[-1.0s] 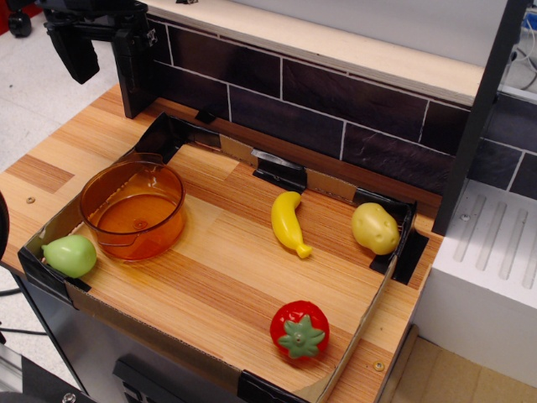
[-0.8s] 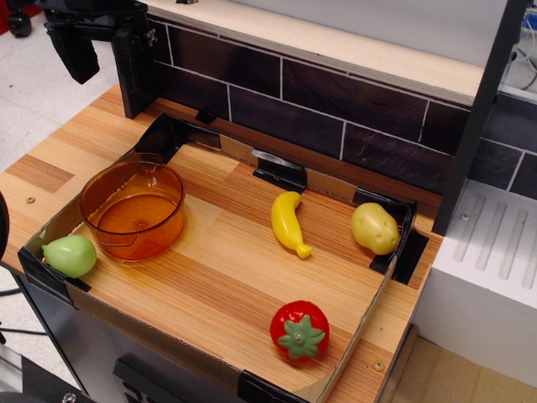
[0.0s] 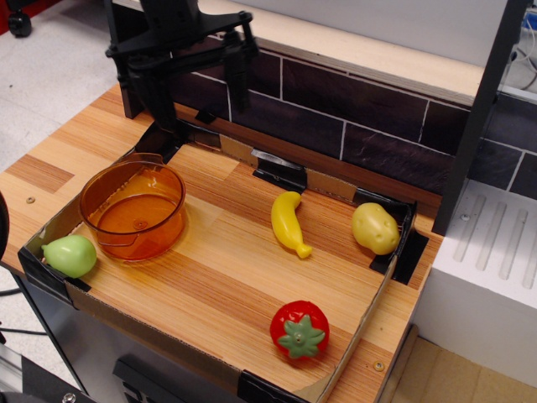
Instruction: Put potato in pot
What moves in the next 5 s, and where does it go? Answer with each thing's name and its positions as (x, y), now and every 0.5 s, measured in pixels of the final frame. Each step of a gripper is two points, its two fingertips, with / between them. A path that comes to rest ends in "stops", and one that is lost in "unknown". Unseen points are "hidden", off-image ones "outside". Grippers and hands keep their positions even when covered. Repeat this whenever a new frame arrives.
yellow toy potato: (375, 228) (375, 228) (375, 228) (375, 228) (375, 228) (370, 234) (376, 222) (283, 163) (136, 131) (113, 149) (151, 212)
black robot gripper: (170, 128)/(242, 109) (241, 173)/(314, 149) (302, 225)/(372, 204) (318, 237)/(384, 214) (338, 241)/(401, 217) (336, 254)/(399, 234) (351, 243)/(404, 225) (254, 189)/(313, 168) (112, 155)/(167, 139) (86, 165)/(143, 146) (102, 191)/(173, 172)

